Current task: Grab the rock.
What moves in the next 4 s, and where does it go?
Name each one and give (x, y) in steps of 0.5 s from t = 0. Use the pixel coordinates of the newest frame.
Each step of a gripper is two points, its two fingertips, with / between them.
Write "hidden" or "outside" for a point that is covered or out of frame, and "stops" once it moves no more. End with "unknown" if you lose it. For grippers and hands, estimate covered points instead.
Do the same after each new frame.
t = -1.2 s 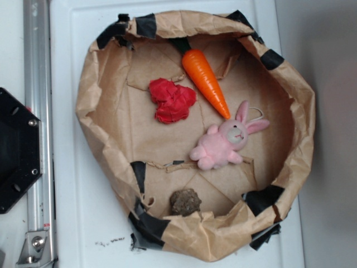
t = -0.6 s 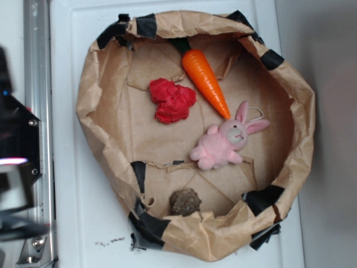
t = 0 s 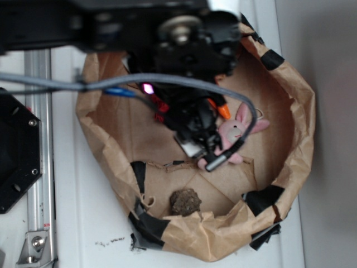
robot's right gripper: (153, 79)/(193, 130) (166, 150)/(205, 193) (160, 178)/(198, 222) (151, 163)/(191, 203) (165, 155)/(209, 191) (174, 192)/(212, 232) (178, 190)/(209, 229) (179, 188)/(202, 219) (186, 130)/(215, 168)

